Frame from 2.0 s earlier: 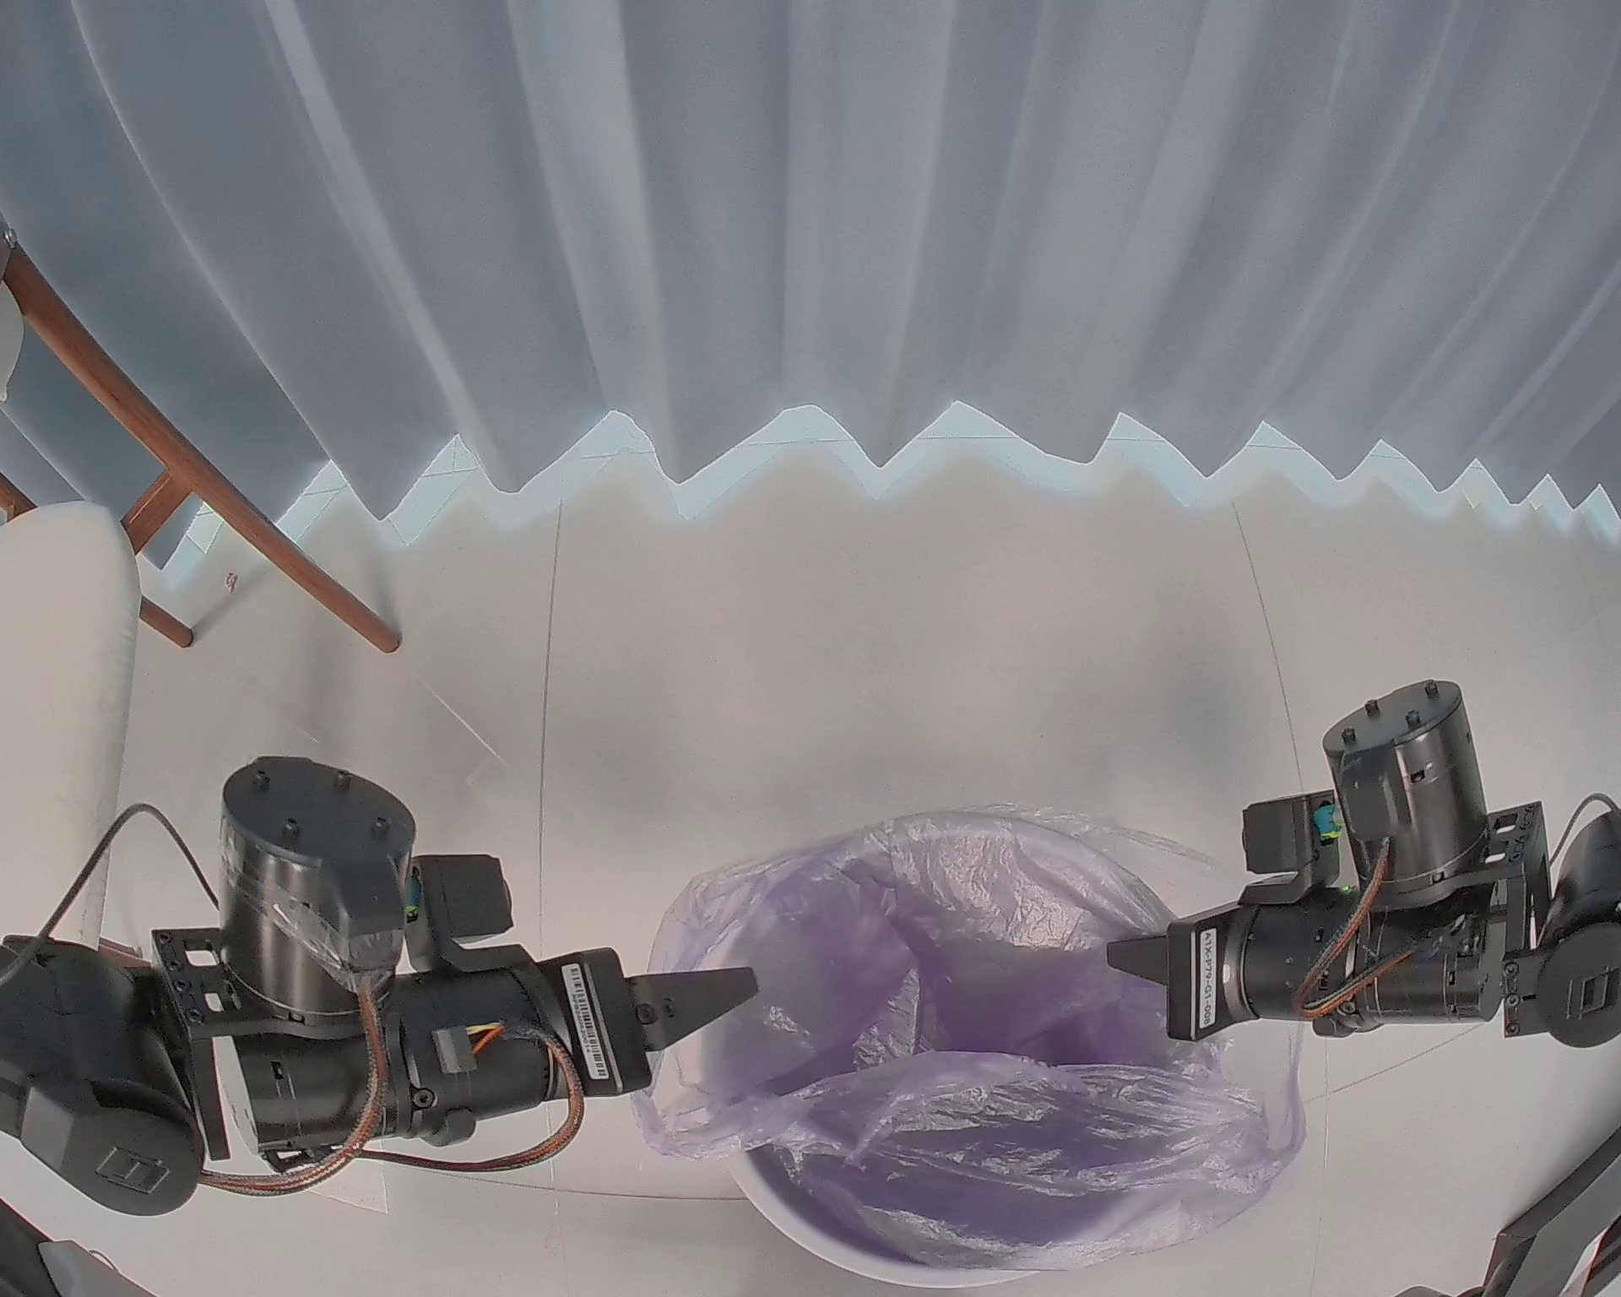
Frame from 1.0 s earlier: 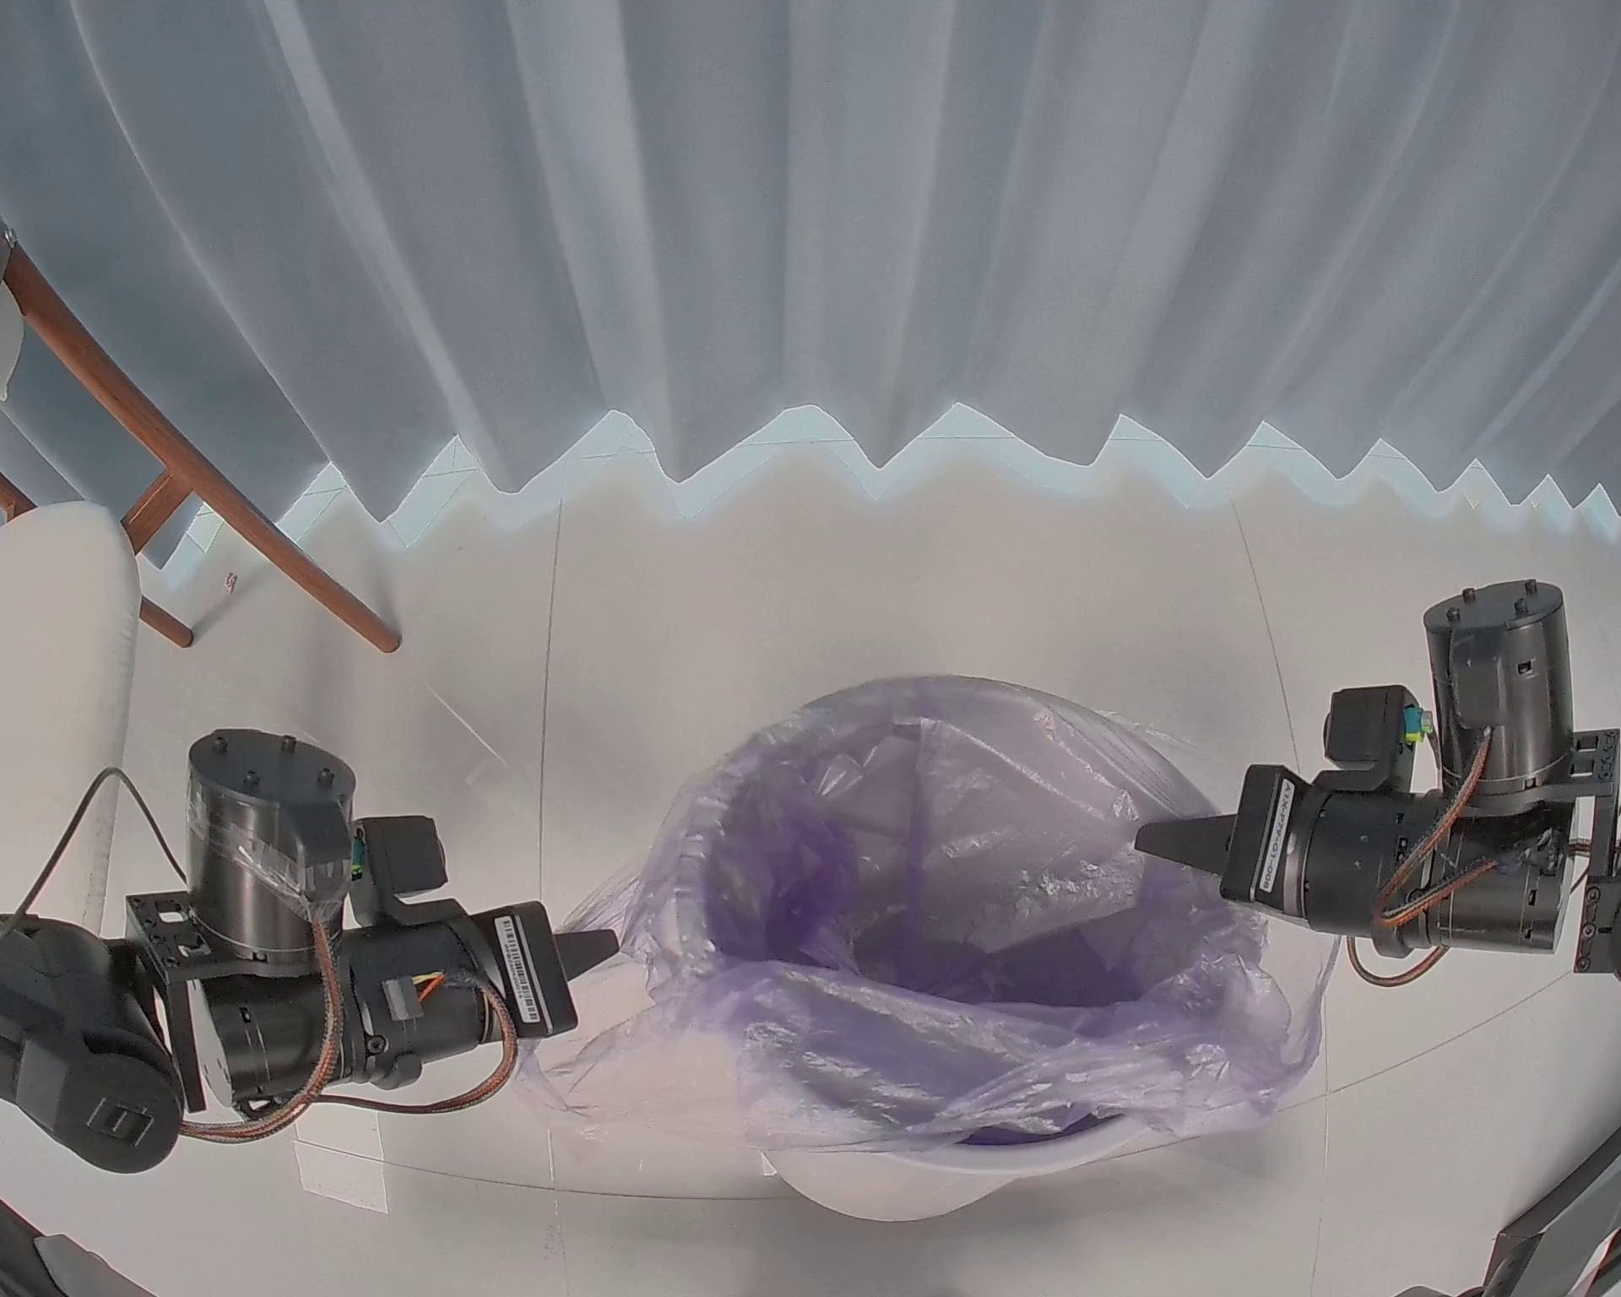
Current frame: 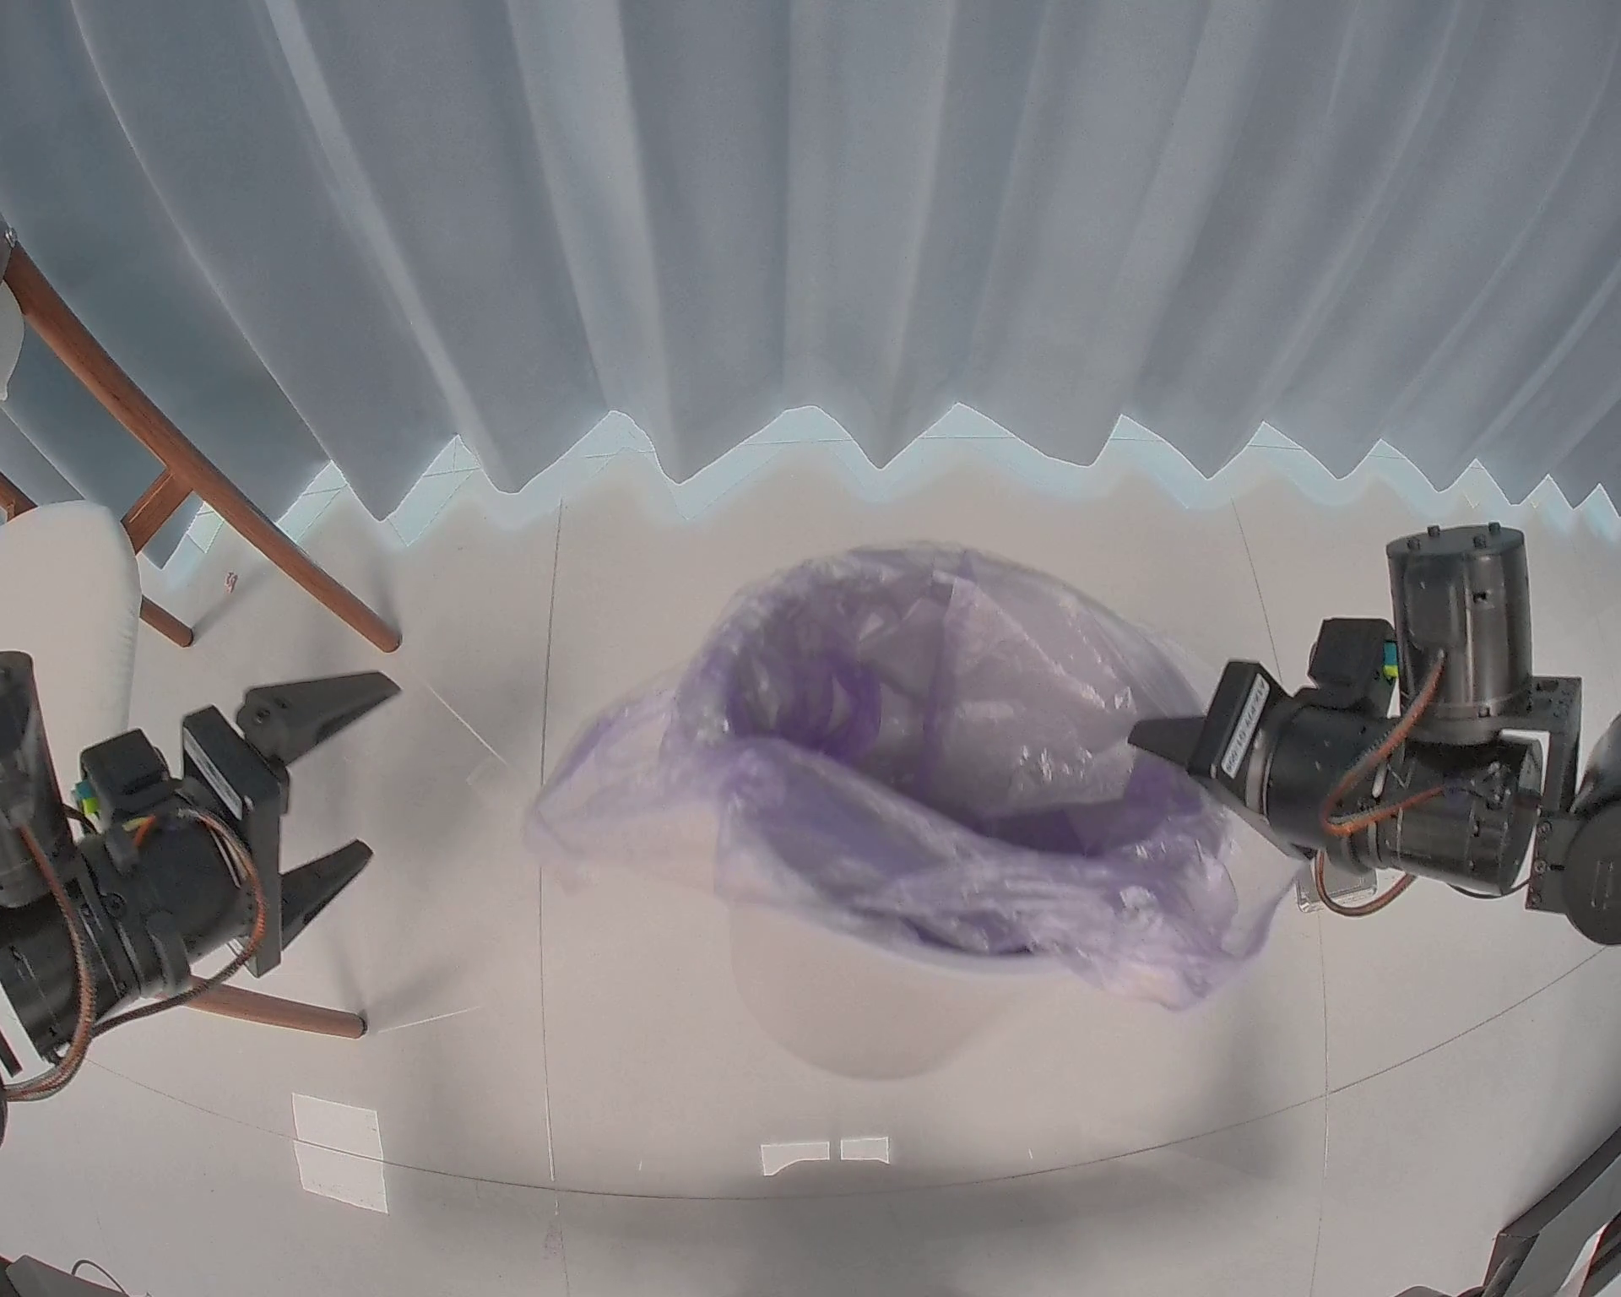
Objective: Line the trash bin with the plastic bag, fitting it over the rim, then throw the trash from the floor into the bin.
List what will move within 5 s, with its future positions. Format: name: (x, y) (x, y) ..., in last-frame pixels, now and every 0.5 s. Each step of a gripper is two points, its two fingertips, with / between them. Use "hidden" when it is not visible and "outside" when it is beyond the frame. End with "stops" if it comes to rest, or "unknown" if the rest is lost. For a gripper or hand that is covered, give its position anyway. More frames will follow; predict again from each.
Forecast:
white trash bin: (940, 801) (938, 681) (941, 647) (946, 669) (941, 658) (952, 598) (968, 583) (988, 588) (986, 619) (947, 643) (854, 750)
purple plastic bag: (932, 773) (938, 651) (943, 623) (949, 657) (942, 662) (937, 623) (919, 628) (937, 633) (937, 671) (897, 687) (818, 795)
robot's left gripper: (367, 846)/(391, 690) (475, 756)/(508, 572) (860, 776)/(970, 594) (920, 831)/(1040, 679) (966, 816)/(972, 810) (862, 967)/(869, 962) (829, 883)/(835, 879) (800, 933)/(888, 870) (652, 1002)/(792, 952) (332, 871)/(412, 786) (276, 814)/(320, 699)
robot's right gripper: (1140, 740)/(1154, 751) (1123, 633)/(1136, 647) (1128, 669)/(1141, 683) (1127, 675)/(1140, 687) (1132, 656)/(1145, 669) (1152, 600)/(1163, 616) (1159, 605)/(1170, 622) (1183, 618)/(1194, 636) (1181, 637)/(1192, 654) (1109, 666)/(1120, 681) (1010, 771)/(1024, 783)

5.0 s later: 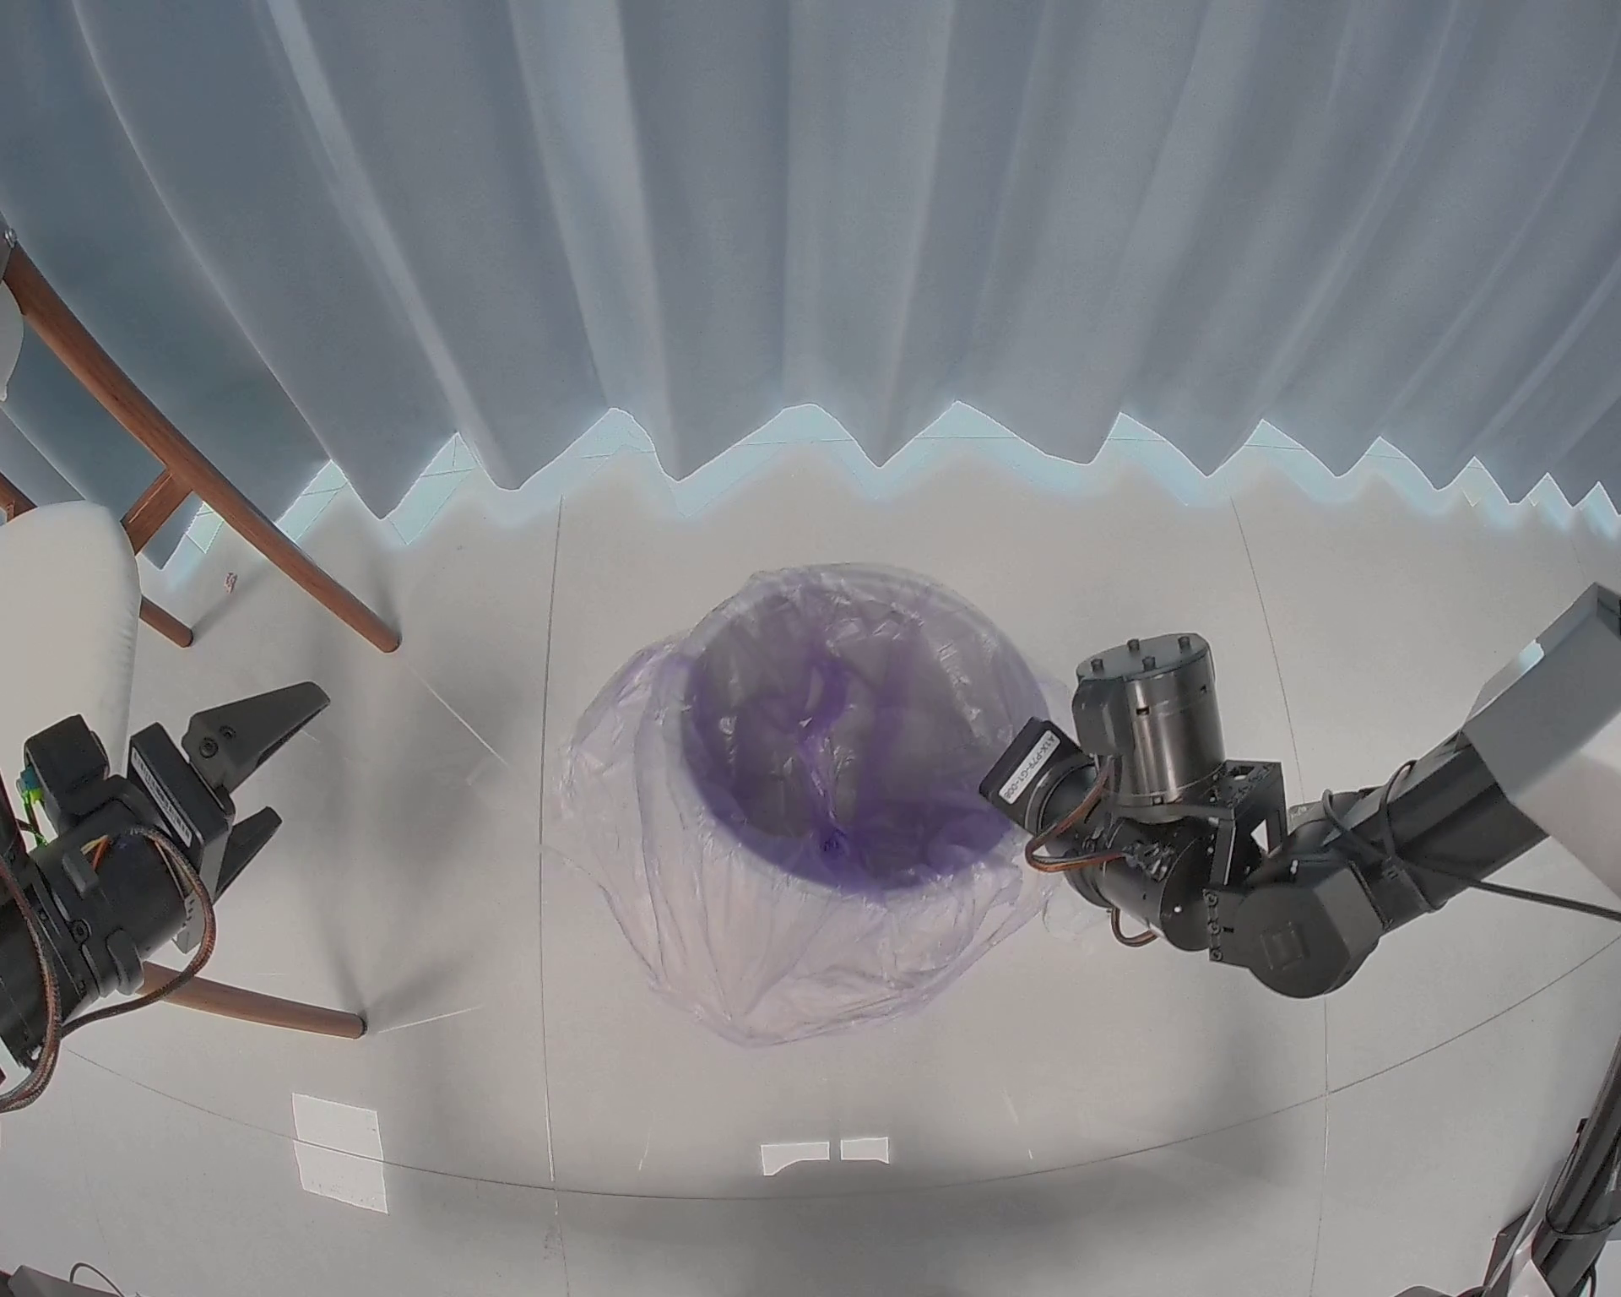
white trash bin: (854, 750) (818, 813) (782, 938) (778, 954) (780, 940) (763, 953) (741, 973) (719, 993) stops
purple plastic bag: (818, 795) (813, 833) (796, 956) (794, 973) (795, 960) (779, 969) (759, 984) (740, 998) stops
robot's left gripper: (276, 814)/(320, 699) (439, 885)/(540, 818) (554, 917)/(690, 878) (542, 998)/(686, 987) (584, 991)/(699, 979) (624, 984)/(642, 982) (577, 1019)/(595, 1018) (538, 1014)/(557, 1013) stops
robot's right gripper: (1010, 771)/(1024, 783) (992, 782)/(1009, 786) (940, 888)/(958, 887) (937, 881)/(956, 880) (938, 867)/(956, 866) (900, 870)/(994, 869) (944, 903)/(1072, 903) (1020, 892)/(1135, 893) (1004, 849)/(1054, 851) (1019, 767)/(1025, 769) (1047, 813)/(1052, 816)

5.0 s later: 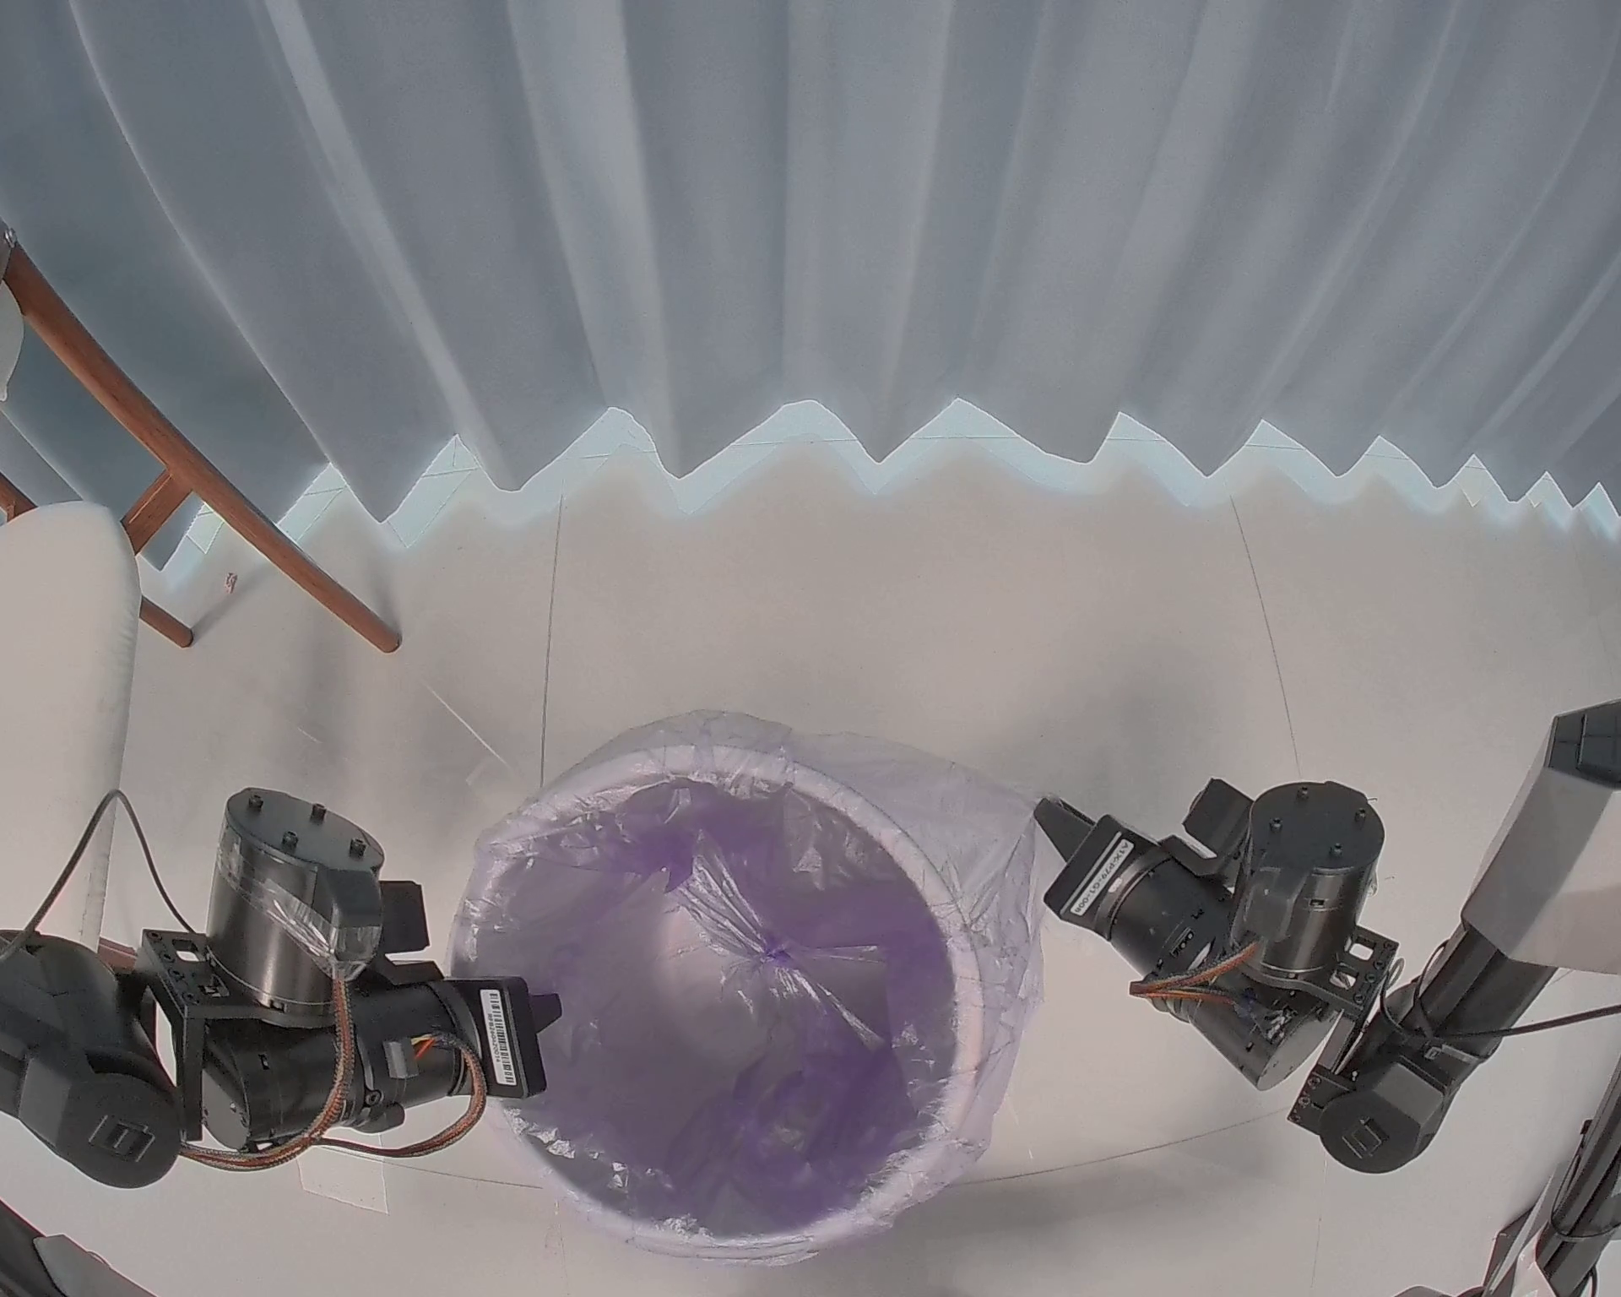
white trash bin: (719, 1001) (712, 958) (671, 884) (737, 853) (791, 830) (793, 841) (785, 813) (785, 737) (788, 826) (790, 849) (790, 849)
purple plastic bag: (745, 988) (734, 953) (692, 889) (749, 860) (796, 838) (800, 846) (795, 821) (790, 752) (795, 836) (795, 854) (795, 854)
crumpled white paper: hidden (1097, 884) (1097, 884) (1097, 884) (1097, 884) (1097, 884) (1094, 861) (1089, 808) (1097, 882) (1102, 897) (1132, 798)
robot's left gripper: (540, 1006)/(558, 1006) (526, 964)/(543, 962) (487, 890)/(503, 887) (562, 816)/(577, 812) (643, 844)/(658, 841) (593, 865)/(707, 839) (494, 897)/(616, 858) (408, 828)/(526, 789) (387, 820)/(504, 777) (346, 840)/(458, 795) (329, 841)/(426, 773)
robot's right gripper: (1047, 813)/(1052, 816) (1057, 801)/(1135, 869) (1216, 770)/(1274, 854) (1199, 724)/(1271, 799) (1174, 714)/(1246, 782) (1181, 729)/(1254, 796) (1196, 793)/(1274, 848) (1170, 831)/(1254, 853) (1107, 843)/(1190, 851) (1131, 876)/(1139, 878) (1177, 786)/(1183, 790)

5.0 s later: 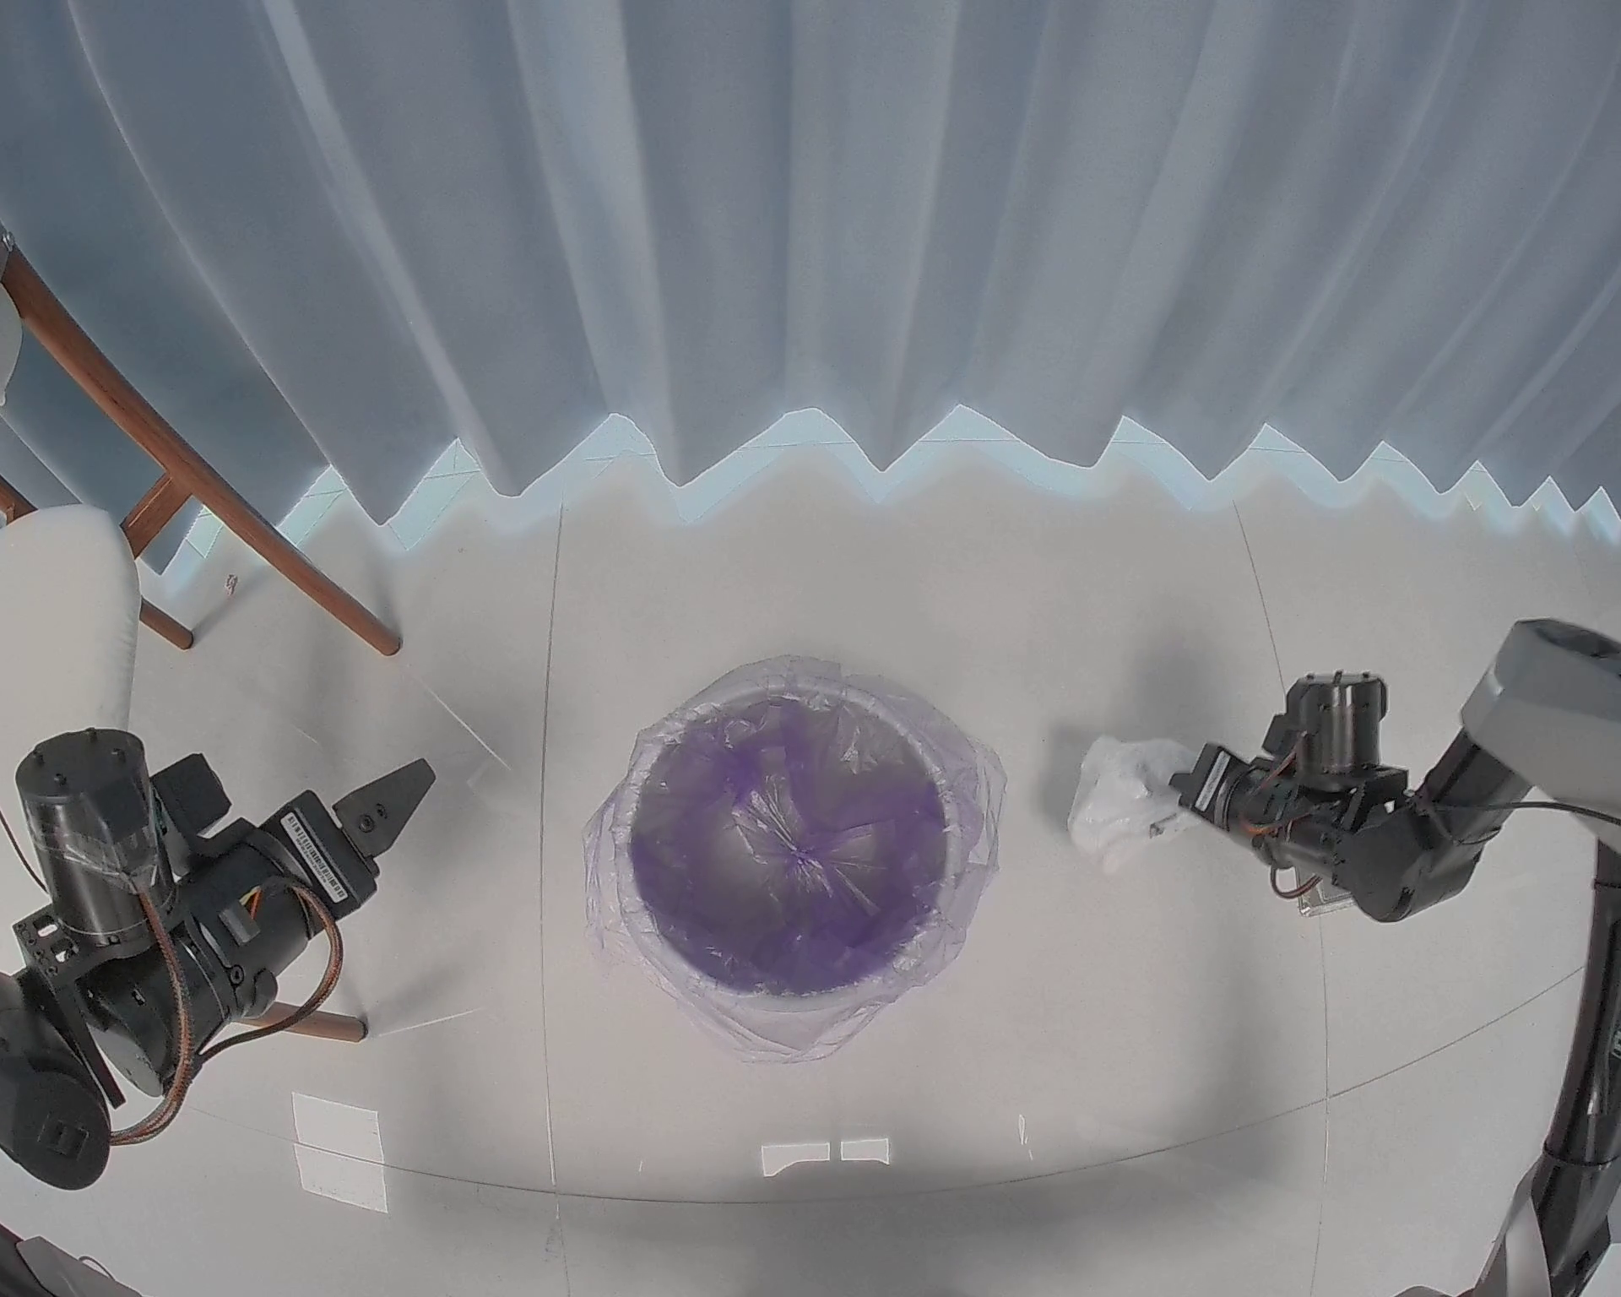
crumpled white paper: (1132, 798) (1037, 770) (942, 742) (846, 743) (809, 773) (797, 804) (795, 819) (803, 822) (803, 826) (823, 859) (823, 861)
robot's left gripper: (329, 841)/(426, 773) (132, 810)/(193, 722) (97, 1034)/(194, 1038) (44, 1092)/(143, 1112) (68, 1089)/(184, 1145) (63, 1085)/(176, 1139) (62, 1084)/(175, 1138) stops
robot's right gripper: (1177, 786)/(1183, 790) (1158, 635)/(1165, 638) (1012, 722)/(1021, 716) (885, 730)/(895, 724) (875, 756)/(884, 751) (838, 794)/(847, 789) (840, 813)/(849, 809) (846, 811)/(855, 807) (832, 816)/(862, 802) (787, 828)/(901, 783) (845, 788)/(971, 744)

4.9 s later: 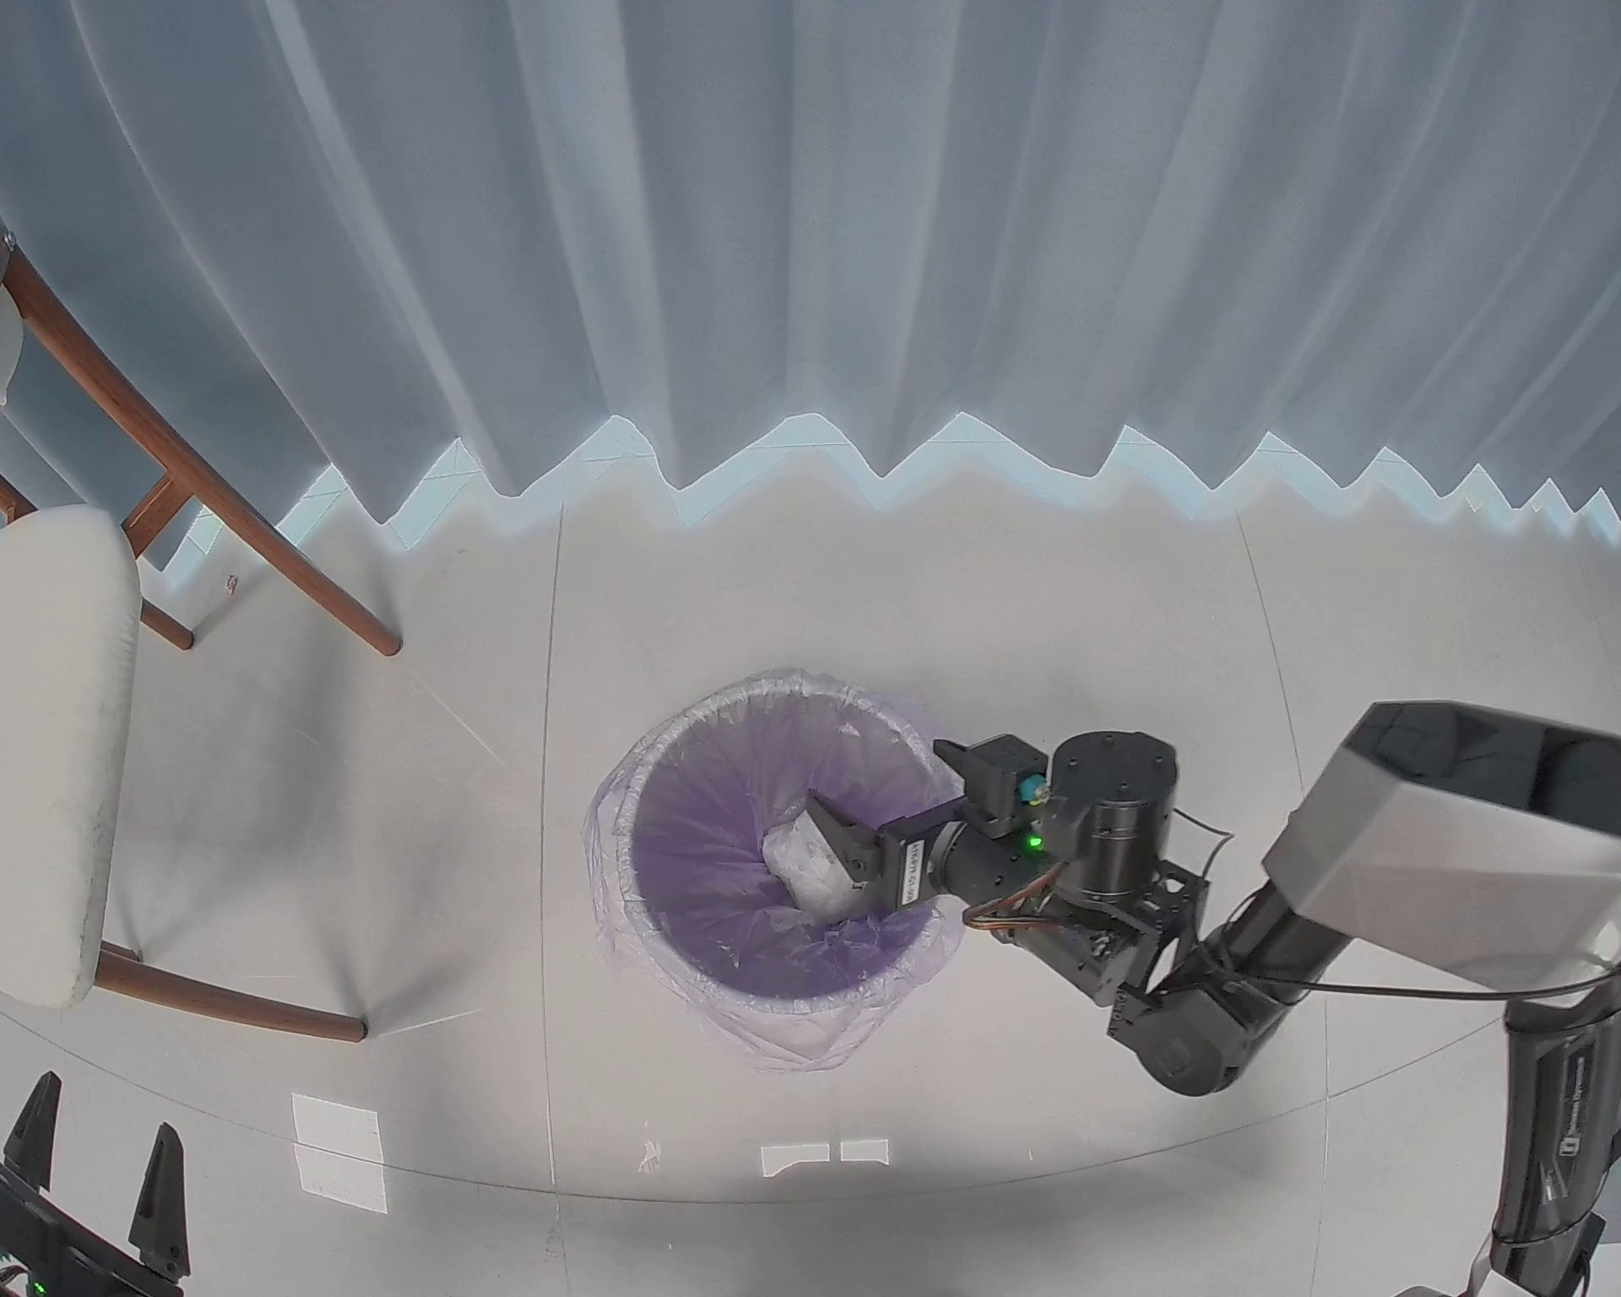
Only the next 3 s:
robot's left gripper: (57, 1078)/(169, 1132) (52, 1077)/(161, 1125) (60, 1076)/(176, 1137) (62, 1076)/(179, 1140) (78, 1090)/(195, 1154) stops
robot's right gripper: (819, 800)/(940, 756) (1161, 726)/(1279, 702) (1504, 799)/(1587, 788) (1507, 1076)/(1593, 1024) (1528, 1083)/(1611, 1029) stops

